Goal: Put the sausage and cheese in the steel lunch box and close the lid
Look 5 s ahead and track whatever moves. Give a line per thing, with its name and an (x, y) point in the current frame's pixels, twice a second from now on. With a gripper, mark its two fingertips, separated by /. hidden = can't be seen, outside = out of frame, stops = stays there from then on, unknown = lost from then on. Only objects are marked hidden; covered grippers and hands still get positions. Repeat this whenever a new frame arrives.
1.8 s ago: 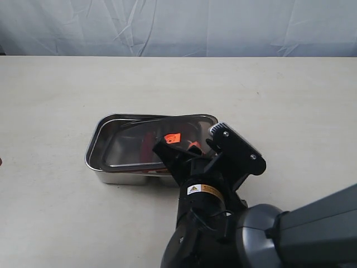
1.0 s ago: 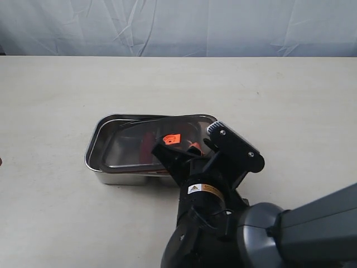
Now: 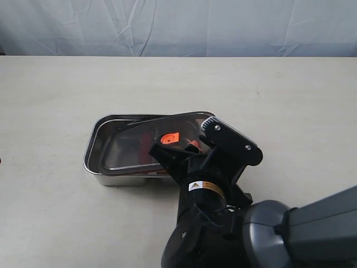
dark transparent lid with orange valve: (158, 142) (157, 142) (156, 148) (145, 147) (138, 145) stops
robot's left gripper: outside outside outside outside outside outside outside outside (80, 132)/(80, 132) (112, 162)/(113, 162) (114, 166)/(115, 166)
robot's right gripper: (193, 153)/(209, 162) (194, 148)/(211, 156) (186, 164)/(219, 174) (190, 161)/(209, 164) (182, 156)/(198, 158) (194, 159)/(210, 161) (201, 151)/(215, 151) (200, 142)/(200, 142) (189, 138)/(189, 138) (169, 151)/(169, 151) (166, 153)/(166, 153)

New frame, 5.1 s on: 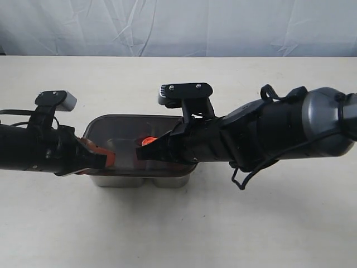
robot's left gripper: (115, 165)/(115, 165) (106, 147)/(107, 147) (86, 131)/(87, 131) (95, 179)/(96, 179) (95, 184)/(96, 185) (98, 189)/(98, 189) (101, 161)/(101, 161) (64, 149)/(65, 150) outside outside outside
robot's right gripper: (167, 152)/(167, 152) (178, 120)/(178, 120) (221, 100)/(221, 100) (162, 165)/(162, 165) (163, 165)/(163, 165) (163, 163)/(163, 163) (183, 108)/(183, 108) (249, 100)/(249, 100) (269, 96)/(269, 96) stops

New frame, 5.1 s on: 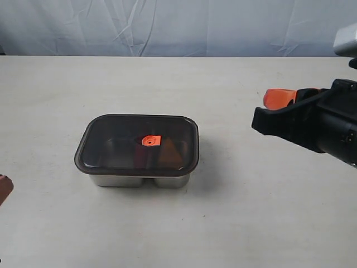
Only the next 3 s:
robot's left gripper: (7, 181)/(7, 182) (9, 185)/(9, 185) (9, 185)/(9, 186) (9, 185)/(9, 186) (9, 185)/(9, 185) (5, 189)/(5, 189) outside
robot's right gripper: (270, 96)/(270, 96) (277, 90)/(277, 90) outside outside stops

